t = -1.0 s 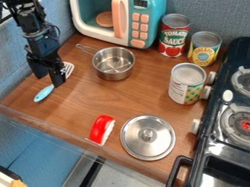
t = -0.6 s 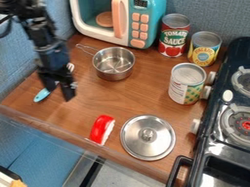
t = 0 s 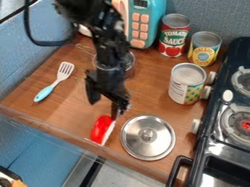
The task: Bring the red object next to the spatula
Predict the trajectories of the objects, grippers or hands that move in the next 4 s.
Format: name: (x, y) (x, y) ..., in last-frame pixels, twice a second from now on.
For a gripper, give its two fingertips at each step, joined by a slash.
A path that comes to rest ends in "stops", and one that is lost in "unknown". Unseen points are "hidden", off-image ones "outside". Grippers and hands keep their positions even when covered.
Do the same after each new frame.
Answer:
red and white toy sushi: (102, 130) (102, 130) (102, 130) (92, 117) (86, 108) (80, 99) (75, 90) (74, 89) (74, 88)
black robot gripper: (93, 103)/(114, 118) (95, 112)/(117, 129) (88, 126)/(107, 143) (84, 117)/(99, 129) (78, 109)/(93, 119) (72, 101)/(87, 110) (66, 93)/(81, 100) (62, 90)/(81, 99) (59, 89)/(80, 98)

